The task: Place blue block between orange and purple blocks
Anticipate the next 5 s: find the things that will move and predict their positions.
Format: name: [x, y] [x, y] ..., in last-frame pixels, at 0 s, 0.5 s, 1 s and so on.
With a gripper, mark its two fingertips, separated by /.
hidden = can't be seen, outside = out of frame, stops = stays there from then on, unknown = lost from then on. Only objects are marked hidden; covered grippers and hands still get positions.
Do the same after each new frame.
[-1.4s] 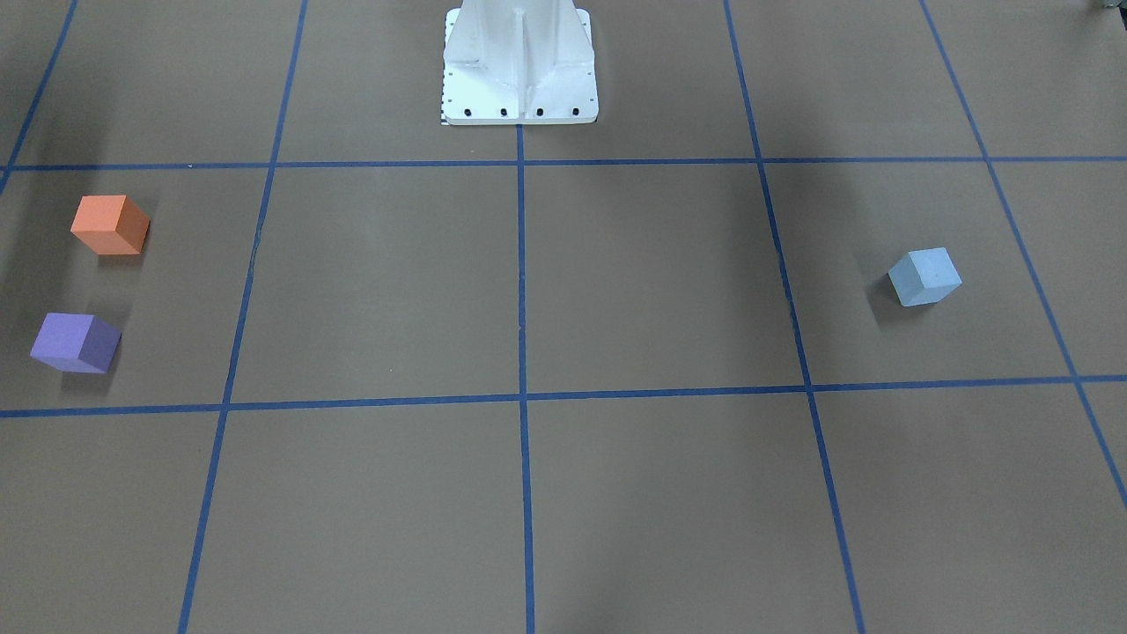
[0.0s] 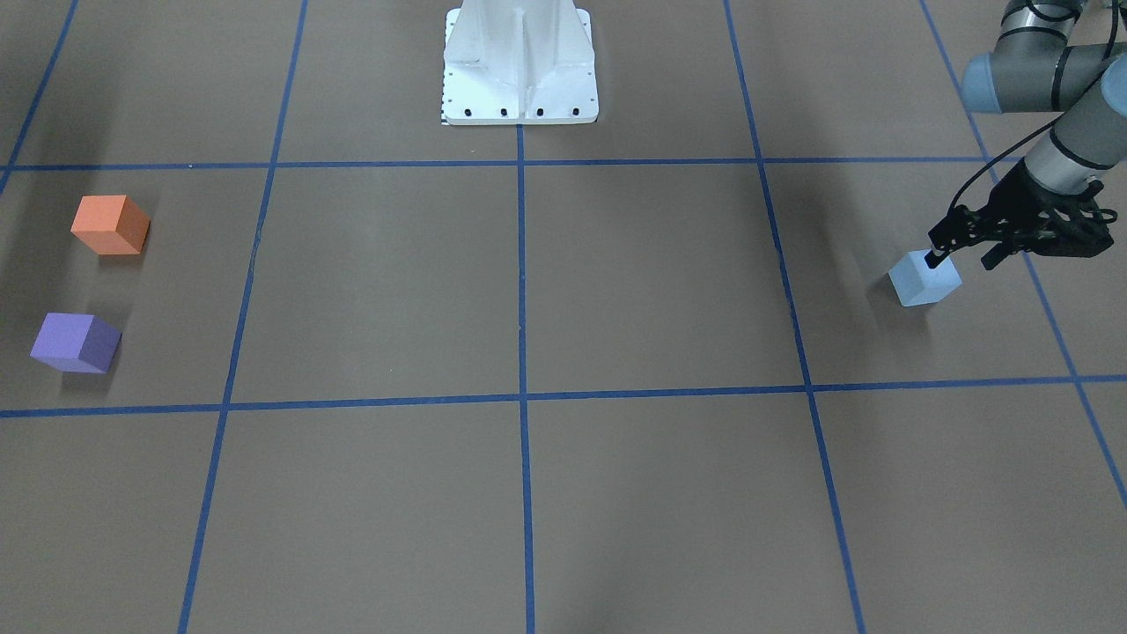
light blue block: [924, 276] [924, 276] [926, 277] [919, 280] [902, 283] [792, 297] [642, 316] [558, 315] [532, 301] stops
robot's left gripper: [981, 268]/[928, 265] [966, 270]/[913, 270] [960, 276]/[906, 275] [944, 286]/[901, 285] [917, 289]/[883, 285] [834, 322]/[797, 317] [655, 331]/[616, 329] [563, 319]/[525, 318] [555, 304]/[506, 302] [584, 320]/[518, 314] [773, 366]/[695, 346]

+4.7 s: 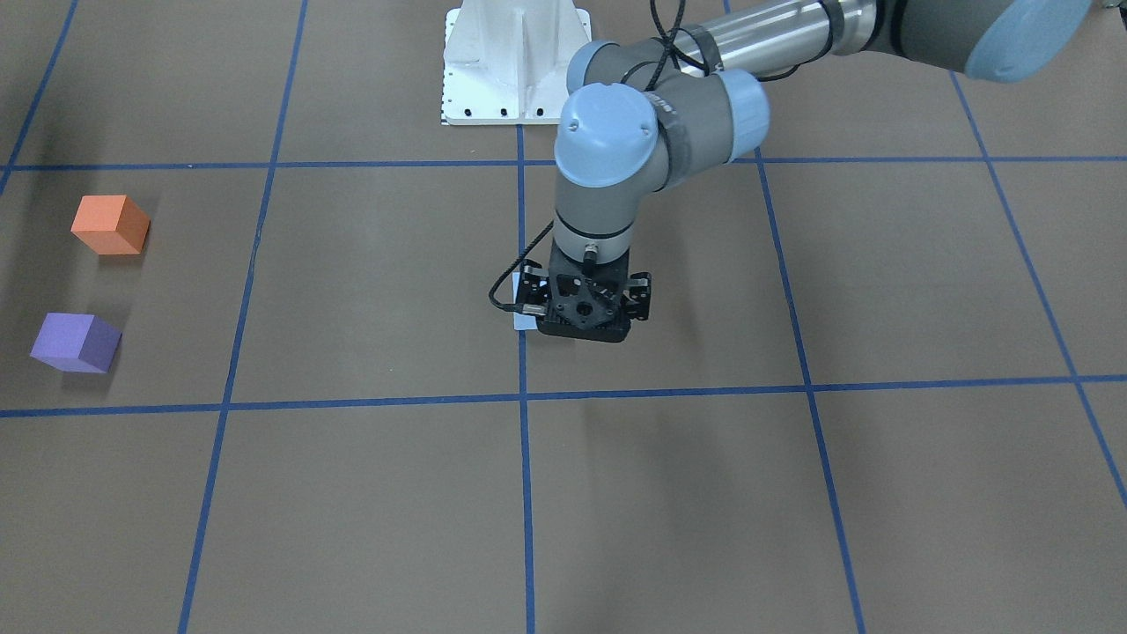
light blue block: [535, 299] [535, 299] [535, 299] [535, 299] [535, 299] [535, 299] [535, 299] [531, 300] [479, 302] [373, 304] [268, 306]
robot's left gripper: [618, 330]/[549, 321] [865, 380]/[784, 357] [1059, 358]/[978, 347] outside/[1122, 279] outside outside outside outside outside outside outside
robot's right gripper: outside outside outside [255, 238]/[185, 282] [485, 261]/[414, 286] [556, 292]/[488, 305] [563, 302]/[498, 310] [557, 305]/[500, 311] [558, 305]/[520, 311] [484, 297]/[443, 306] [280, 303]/[233, 313]

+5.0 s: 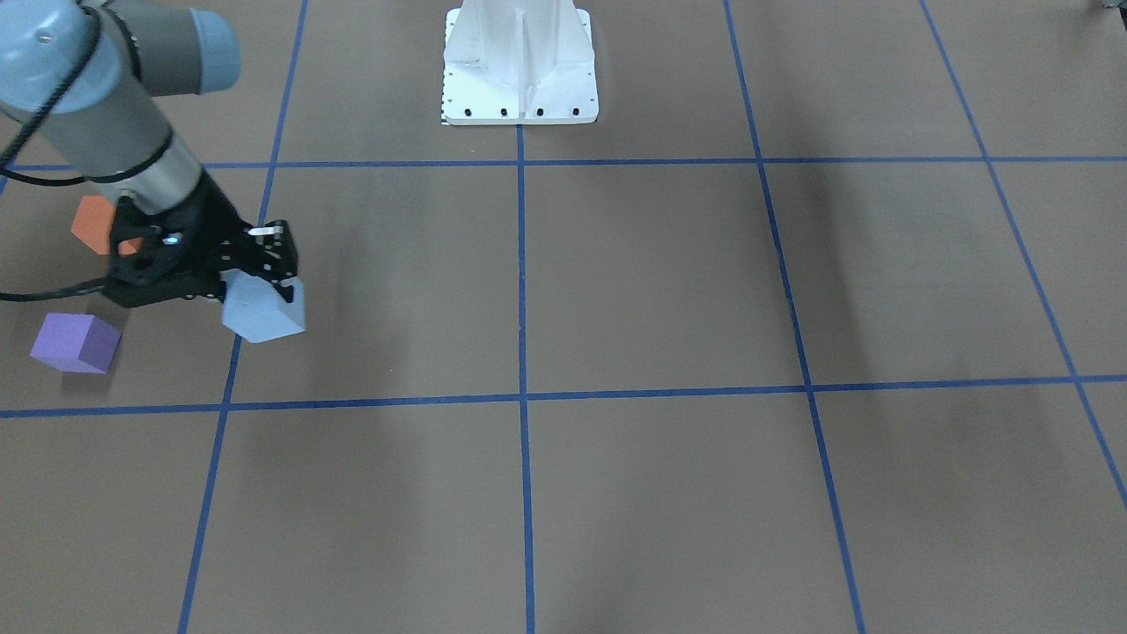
light blue block: [264, 306] [163, 282] [63, 257] [64, 264] [83, 276] stops
robot's right gripper: [271, 303]/[225, 313] [106, 273]/[61, 280] [77, 255]/[36, 258] [100, 267]/[61, 267] [114, 280]/[76, 281] [123, 278]/[72, 280] [89, 264]/[23, 270] outside outside stops

